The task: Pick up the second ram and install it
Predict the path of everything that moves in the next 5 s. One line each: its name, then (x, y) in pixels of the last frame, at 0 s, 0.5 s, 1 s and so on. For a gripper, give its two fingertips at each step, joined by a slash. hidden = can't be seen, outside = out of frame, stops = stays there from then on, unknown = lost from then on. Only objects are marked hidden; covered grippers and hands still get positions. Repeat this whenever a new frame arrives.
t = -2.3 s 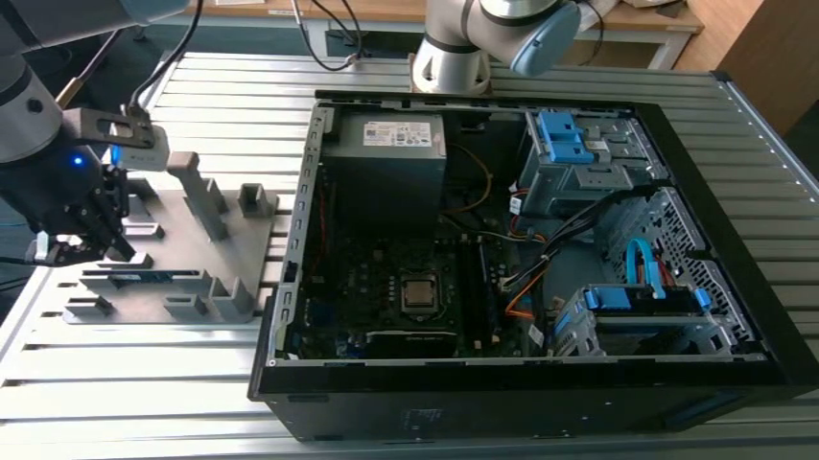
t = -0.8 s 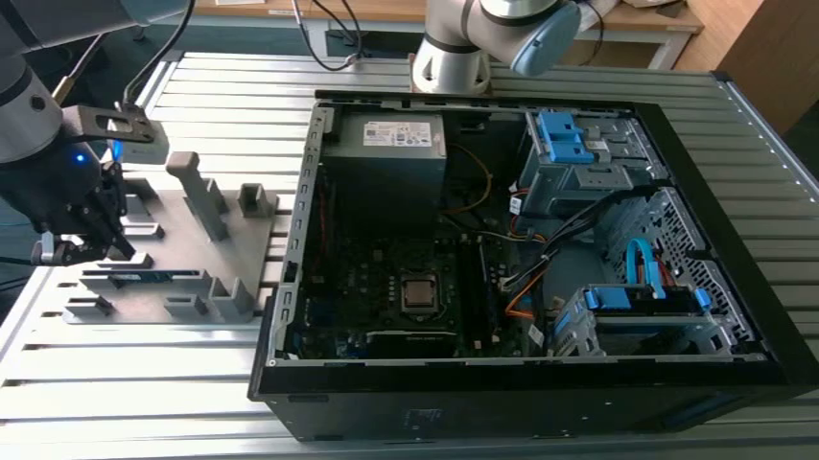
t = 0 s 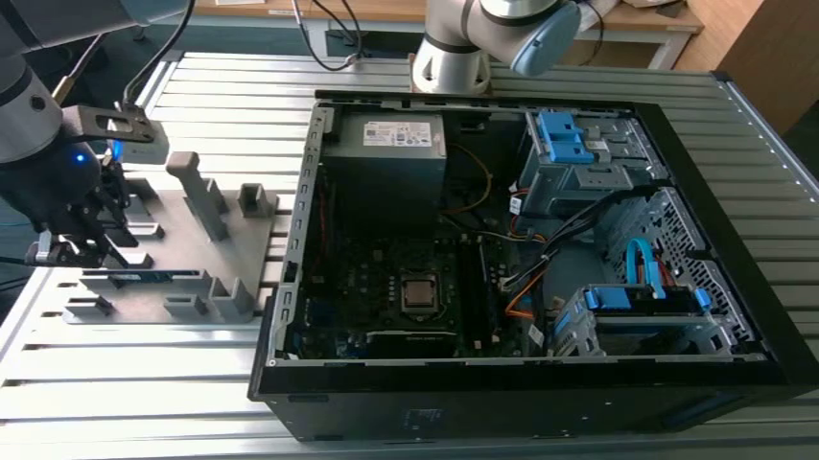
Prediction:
gripper: (127, 250)/(120, 265) (129, 249)/(120, 268) (132, 253)/(124, 272) (138, 256)/(130, 275) (143, 257)/(135, 276) (146, 261)/(139, 279) (149, 265)/(143, 283) (151, 267)/(144, 285) (150, 270)/(145, 283) stops

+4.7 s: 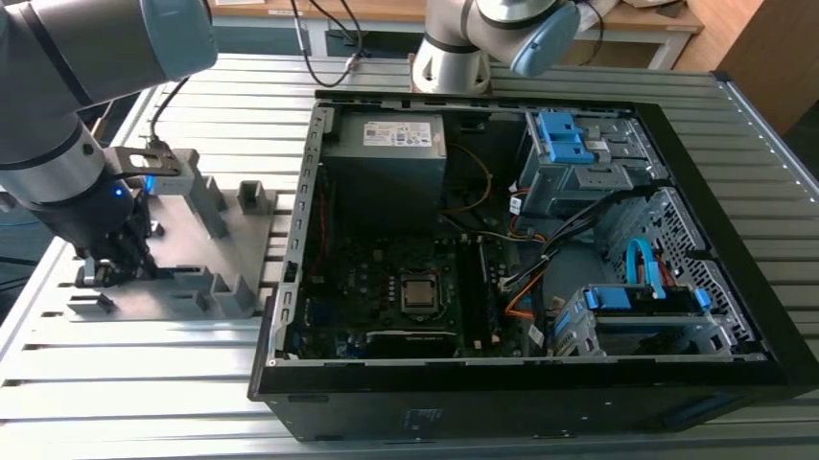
RAM stick: (145, 273) (145, 273) (144, 273) (142, 271) (141, 269) (138, 266) (135, 263) (133, 260) (131, 258) (129, 255) (126, 252)
gripper: (148, 275)/(147, 277) (148, 275)/(147, 278) (148, 275)/(147, 278) (148, 275)/(147, 278) (145, 271)/(144, 274) (142, 267)/(141, 270) (139, 264)/(138, 267) (137, 261)/(136, 264) (135, 259)/(134, 262) (133, 256)/(132, 259) (130, 253)/(129, 256)

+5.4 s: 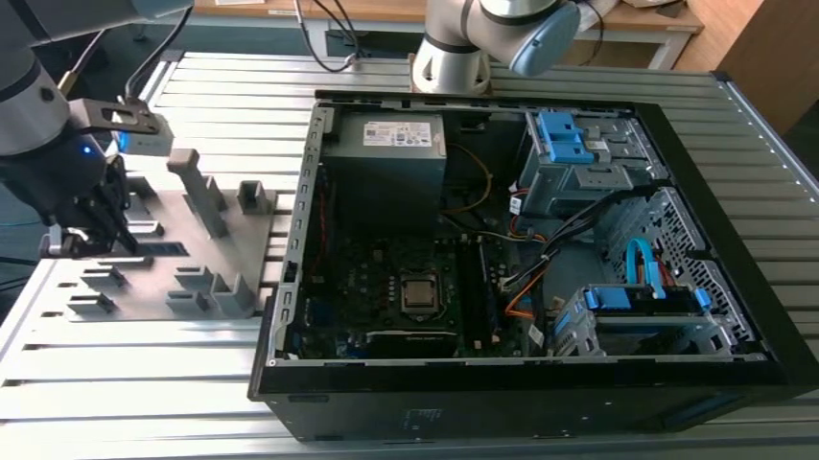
RAM stick: (124, 249) (122, 246) (119, 243) (115, 239) (112, 235) (109, 230) (104, 226) (100, 221) (96, 217) (92, 212) (88, 207)
gripper: (128, 250)/(127, 253) (125, 247)/(124, 250) (123, 244)/(122, 247) (119, 240)/(118, 243) (116, 236)/(114, 239) (112, 231)/(110, 234) (108, 227)/(107, 230) (105, 222)/(103, 225) (100, 218)/(99, 221) (97, 213)/(95, 216) (93, 208)/(91, 211)

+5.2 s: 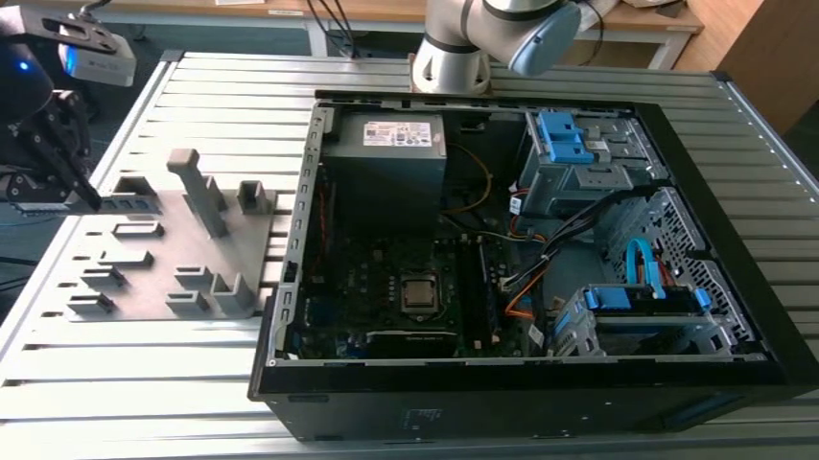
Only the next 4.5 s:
RAM stick: (86, 204) (82, 200) (77, 194) (70, 188) (64, 181) (56, 172) (43, 158) (42, 156) (44, 155) (53, 155)
gripper: (91, 206)/(90, 209) (87, 202)/(86, 204) (83, 196)/(81, 199) (78, 191)/(77, 194) (74, 185)/(72, 188) (64, 173)/(62, 177) (52, 159)/(50, 162) (48, 155)/(46, 158) (49, 154)/(47, 158) (62, 155)/(60, 158)

